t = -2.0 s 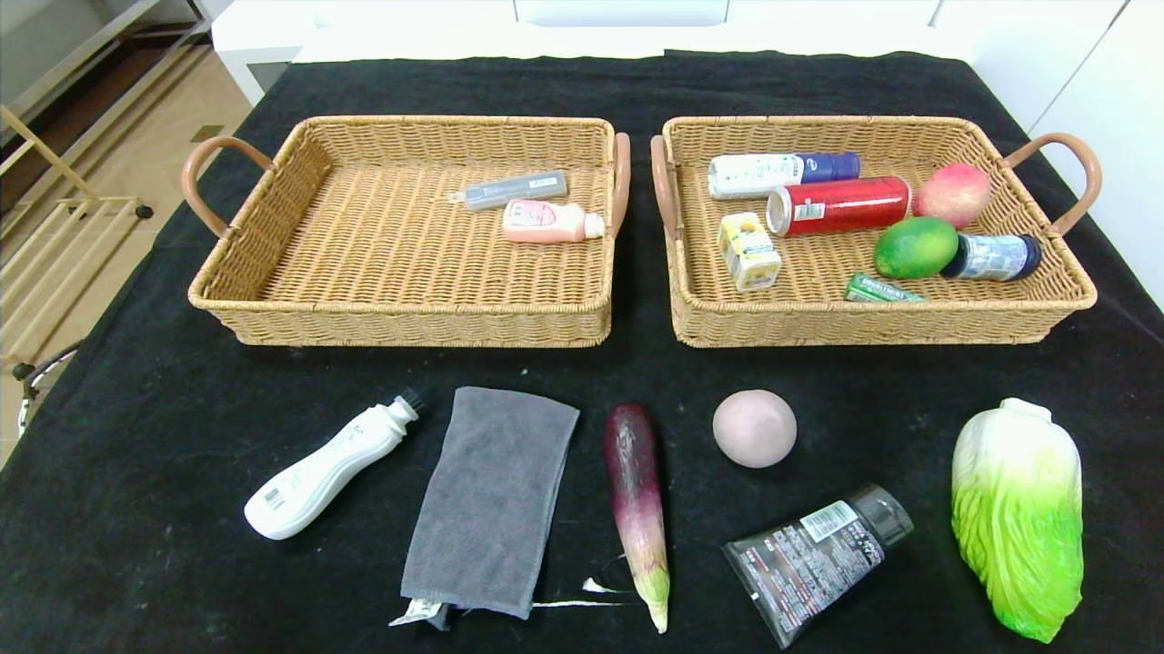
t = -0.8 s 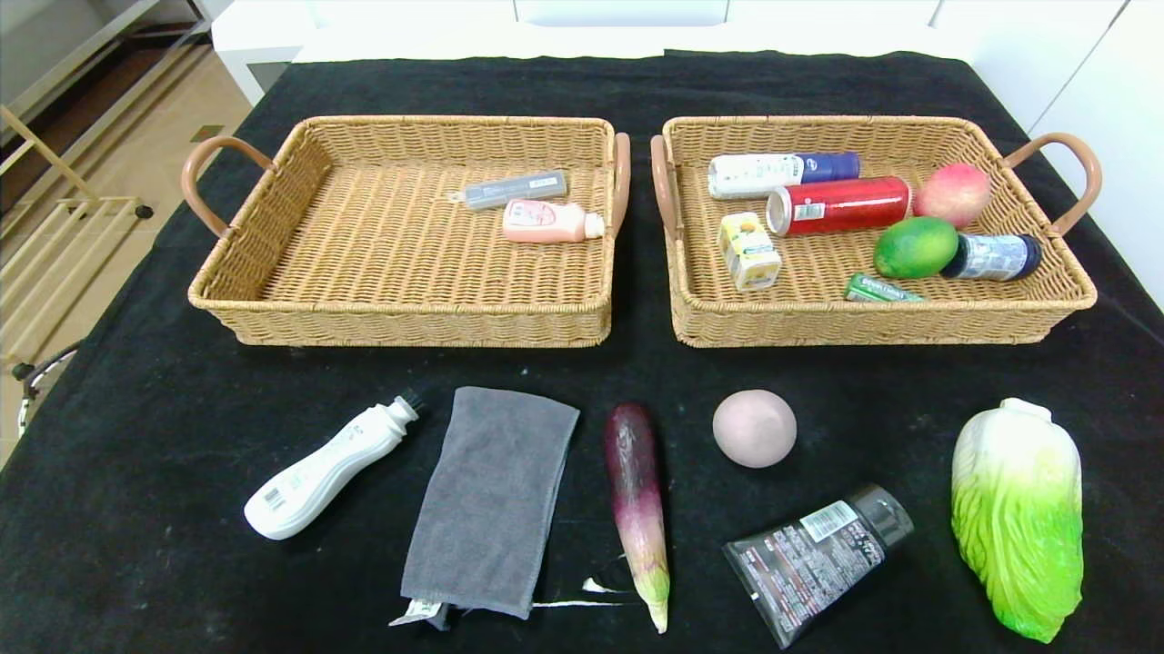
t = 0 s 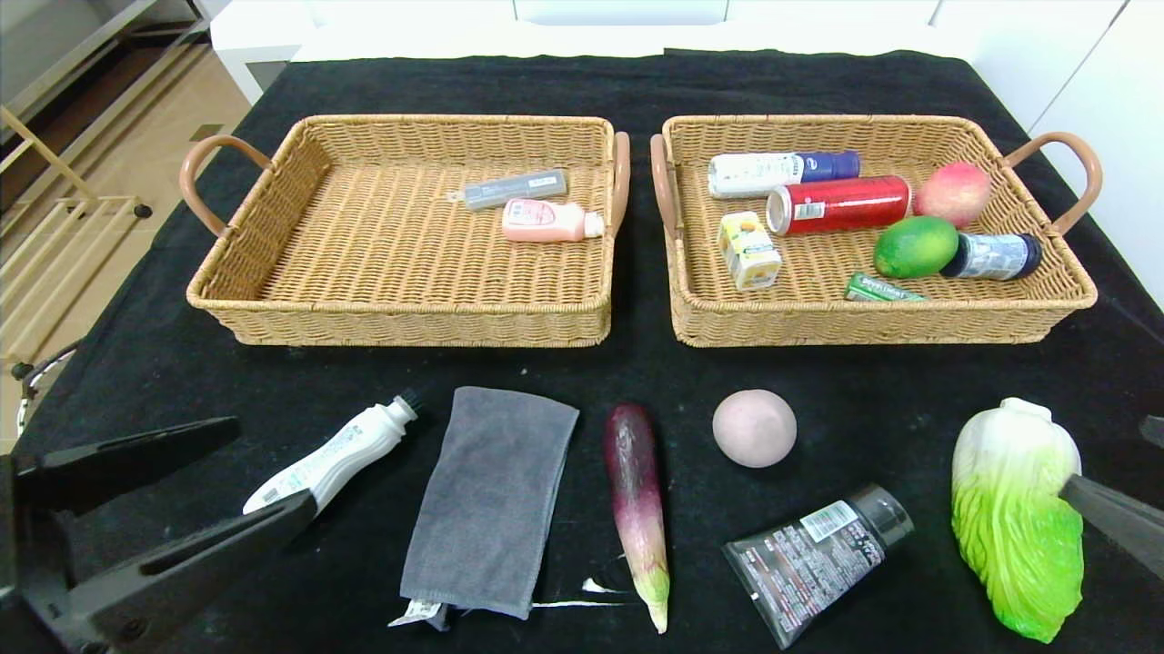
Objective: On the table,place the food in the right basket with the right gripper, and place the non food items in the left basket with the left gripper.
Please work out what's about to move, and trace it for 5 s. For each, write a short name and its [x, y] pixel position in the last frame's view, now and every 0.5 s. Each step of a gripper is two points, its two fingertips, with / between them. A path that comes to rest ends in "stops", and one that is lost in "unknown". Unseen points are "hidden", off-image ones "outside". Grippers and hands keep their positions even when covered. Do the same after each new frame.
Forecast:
robot's left gripper: [236, 427]/[304, 502] [379, 394]/[450, 466] [391, 413]/[462, 484] [387, 414]/[458, 484] [383, 409]/[456, 477] [377, 406]/[450, 472] [371, 404]/[443, 473] stops
robot's right gripper: [1076, 481]/[1154, 427] [943, 444]/[1025, 395] [927, 451]/[1008, 401] [945, 444]/[1045, 405] [1019, 443]/[1141, 433] [1054, 438]/outside [1032, 447]/outside [1010, 450]/[1144, 477] [988, 456]/[1119, 490] [967, 454]/[1089, 491] [957, 459]/[1076, 496]

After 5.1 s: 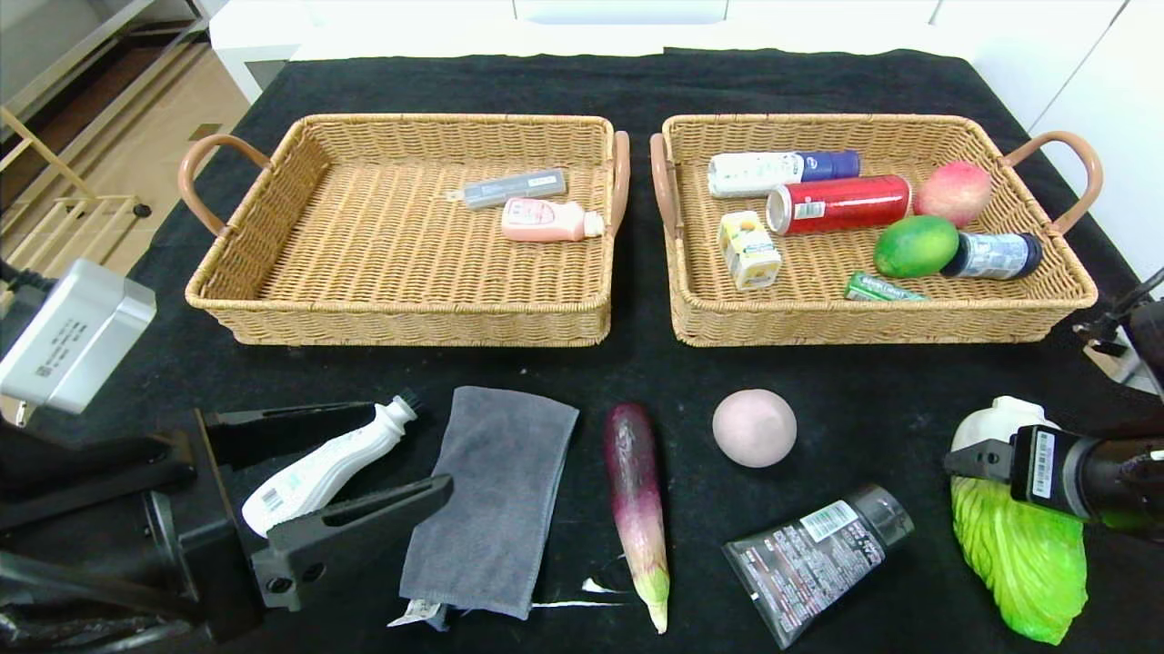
green and white napa cabbage: [1018, 518] [1018, 518] [1018, 518] [1018, 519] [1038, 470] [1023, 347] [971, 249] [908, 174] [884, 152] [864, 169] [849, 202]
robot's right gripper: [953, 461]/[1071, 497] [952, 468]/[1059, 501] [951, 473]/[1052, 503] [951, 473]/[1051, 503] [970, 434]/[1073, 458] [966, 314]/[1066, 337] [906, 202]/[997, 227] [861, 139]/[944, 167] [841, 121]/[919, 148] [825, 125]/[909, 153] [822, 126]/[909, 155]

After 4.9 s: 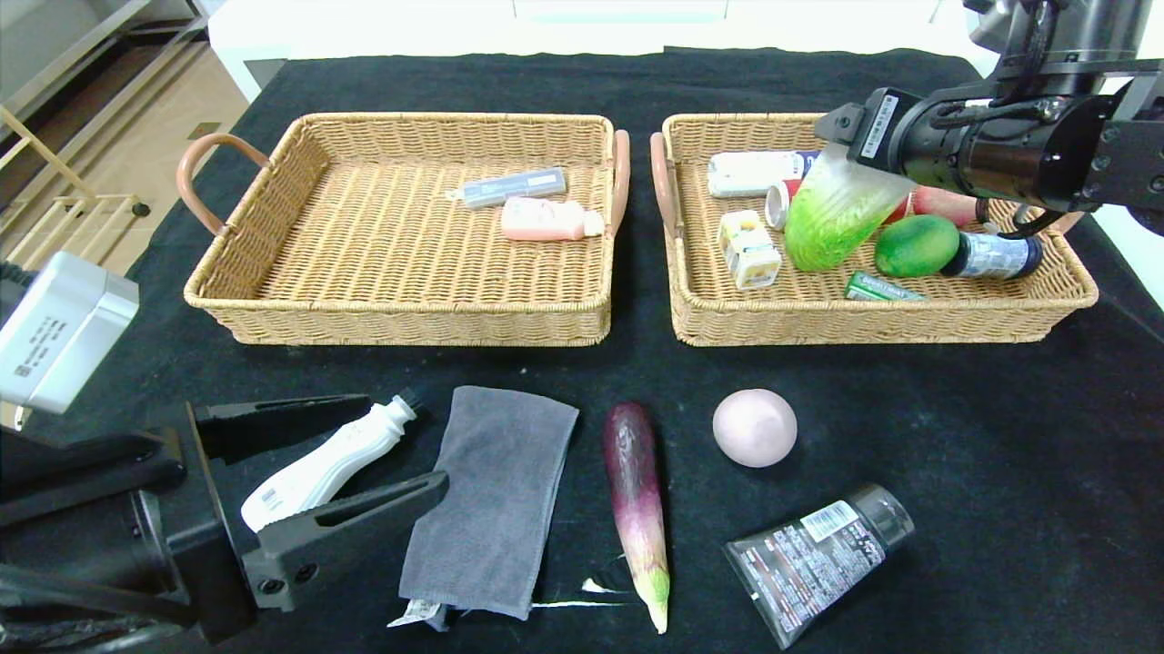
green and white napa cabbage: [849, 196] [846, 218] [844, 234] stops
robot's right gripper: [823, 126]/[910, 154] [822, 127]/[911, 154] [821, 167]/[917, 184] [808, 285]/[914, 284] [768, 357]/[874, 348] [723, 403]/[824, 388] [699, 412]/[797, 396] [725, 418]/[768, 411] [743, 421]/[751, 420] [743, 421]/[751, 420] [755, 402]/[763, 401]

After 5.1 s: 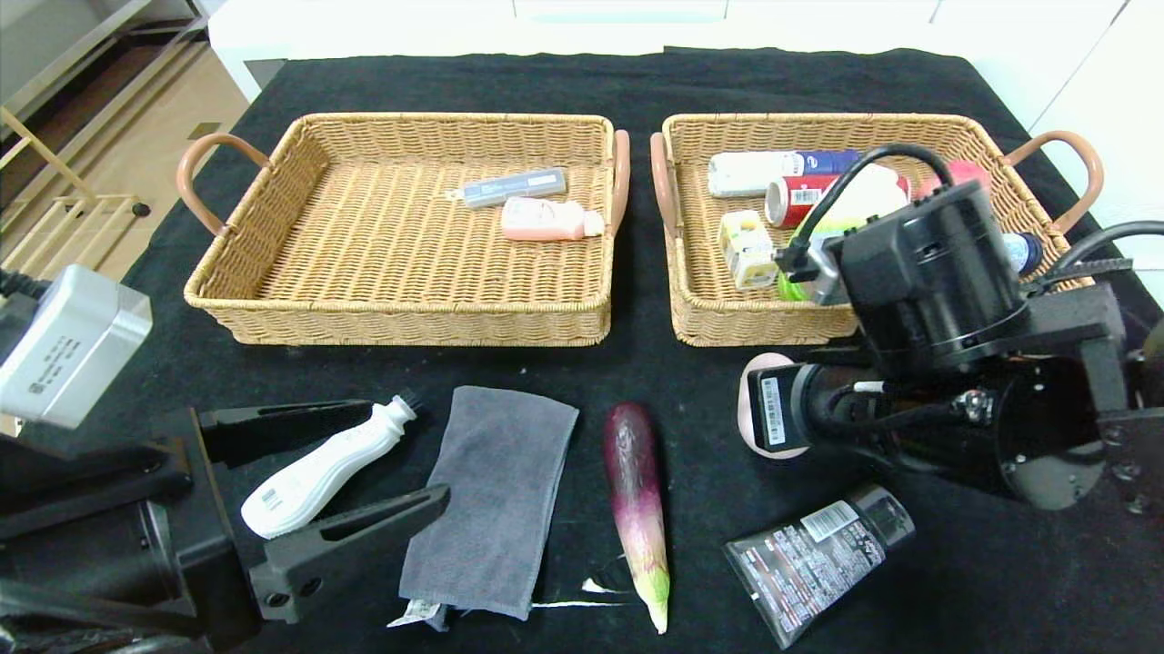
pale pink round bun: [775, 405] [788, 306] [768, 254] [747, 251] [738, 261] [729, 272] [722, 282] stops
robot's right gripper: [763, 388]/[771, 387] [781, 284]/[790, 284] [767, 223]/[775, 224] [743, 219]/[751, 220] [720, 216]/[765, 221] [704, 216]/[781, 225] [701, 219]/[791, 228] [740, 254]/[844, 263] [818, 323]/[938, 357] [829, 407]/[959, 467] [811, 498]/[943, 557]

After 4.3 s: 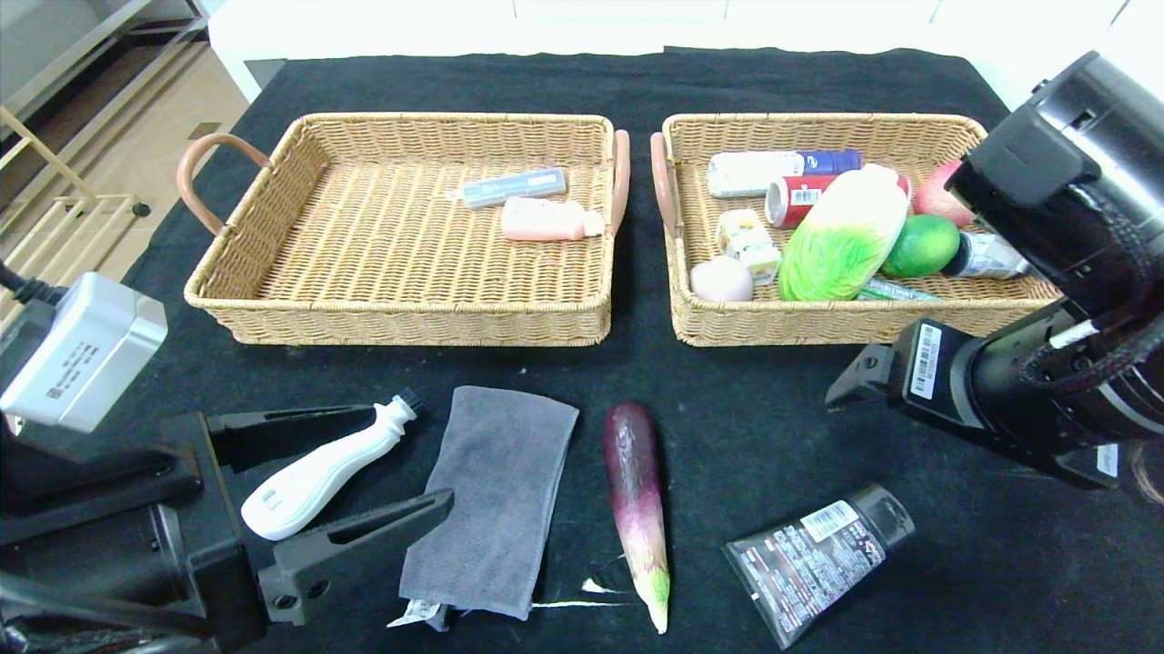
black cosmetic tube: [815, 560] [815, 560] [815, 560] [815, 560] [815, 560] [815, 560] [813, 560] [815, 565] [816, 565] [767, 492] [709, 408]
robot's right gripper: [835, 393]/[965, 447] [817, 471]/[949, 531] [794, 509]/[921, 567] [780, 501]/[899, 559] [778, 494]/[895, 553] [772, 496]/[888, 553] [790, 507]/[866, 545] [798, 516]/[852, 543] [798, 518]/[852, 544] [800, 472]/[856, 493] [744, 388]/[800, 401]

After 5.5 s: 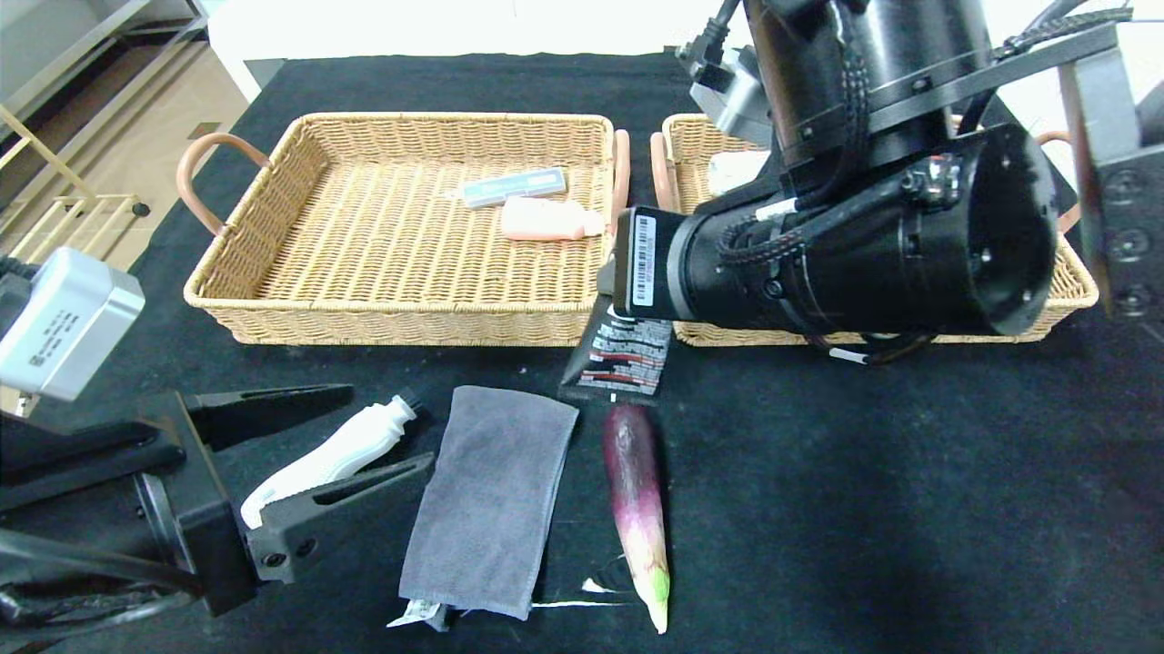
black cosmetic tube: [629, 318] [583, 243] [563, 219] [557, 211] [544, 212] [520, 225] [497, 238] [487, 243] stops
robot's right gripper: [608, 282]/[663, 290] [557, 209]/[612, 214] [539, 172]/[593, 175] [522, 171]/[576, 170] [516, 183]/[592, 180] [501, 196]/[602, 189] [554, 245]/[661, 227] [593, 337]/[706, 310] [602, 409]/[720, 383] [585, 448]/[699, 420] [584, 468]/[693, 439]

